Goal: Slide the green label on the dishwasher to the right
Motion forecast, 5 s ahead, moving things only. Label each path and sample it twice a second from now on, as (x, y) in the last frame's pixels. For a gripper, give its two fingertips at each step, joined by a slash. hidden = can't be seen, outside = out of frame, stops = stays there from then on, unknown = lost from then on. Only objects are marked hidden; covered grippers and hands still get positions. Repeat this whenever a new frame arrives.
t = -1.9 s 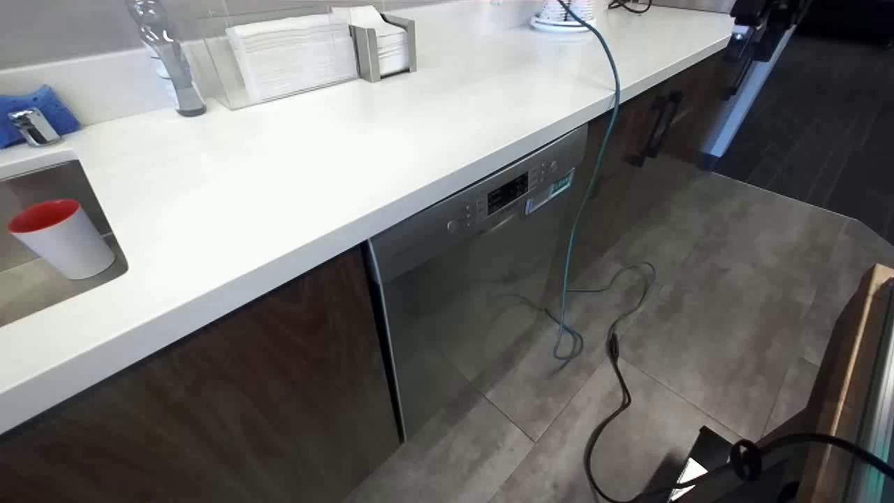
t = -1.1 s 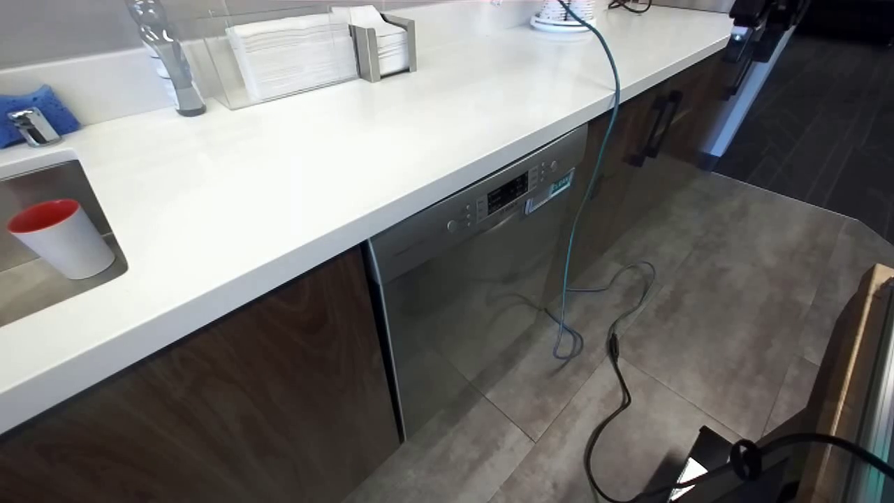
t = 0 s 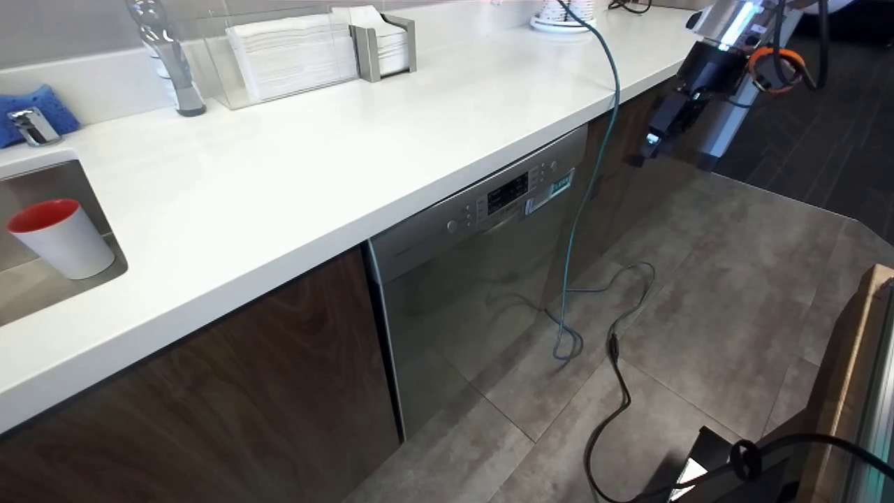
gripper: (662, 150)/(645, 156) (623, 160)/(610, 165) (601, 179)/(589, 186) (584, 190)/(572, 197) (583, 188)/(571, 193) (583, 188)/(571, 192) (581, 193)/(571, 197) (574, 191)/(562, 194) (568, 191)/(554, 198) (562, 188)/(552, 195) (558, 190)/(555, 192)

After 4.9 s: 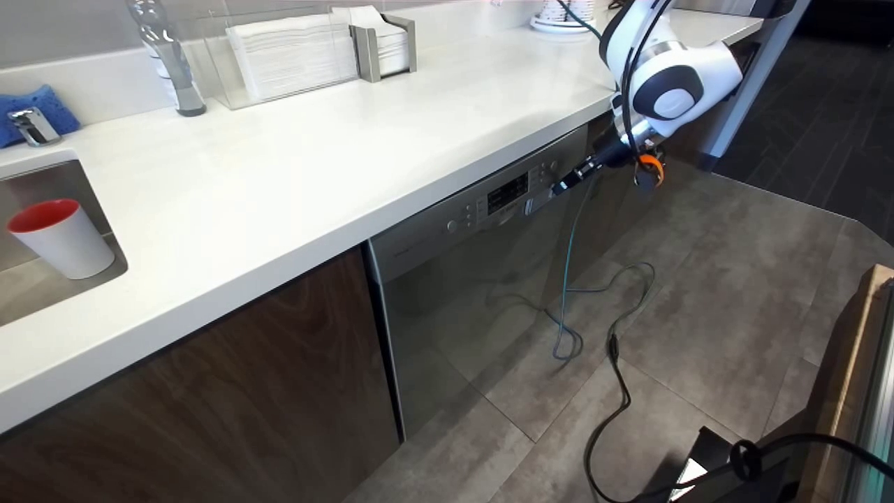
silver sliding cover of the dishwasher label: (539, 198) (539, 198) (543, 196) (548, 193) (553, 190) (556, 188) stops
gripper: (558, 190)/(555, 192) (556, 191)/(556, 191) (557, 191)/(557, 191) (564, 186)/(564, 186) (567, 184)/(566, 184) (570, 181)/(570, 181) (572, 180)/(572, 180) (572, 179)/(572, 180) (573, 179)/(567, 184) (574, 179)/(560, 192) (623, 147)/(603, 164)

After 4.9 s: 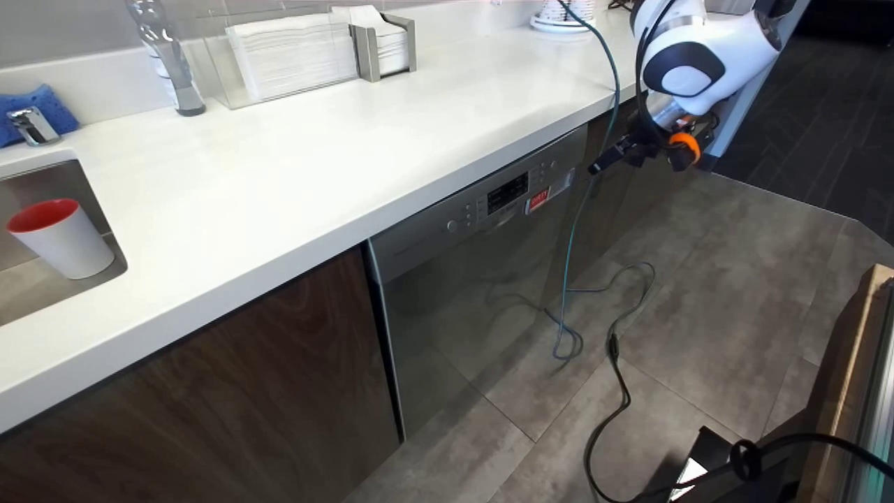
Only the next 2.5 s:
gripper: (611, 155)/(592, 172) (631, 151)/(611, 168) (632, 162)/(613, 178) (630, 166)/(612, 181) (628, 163)/(610, 177) (631, 153)/(613, 167)

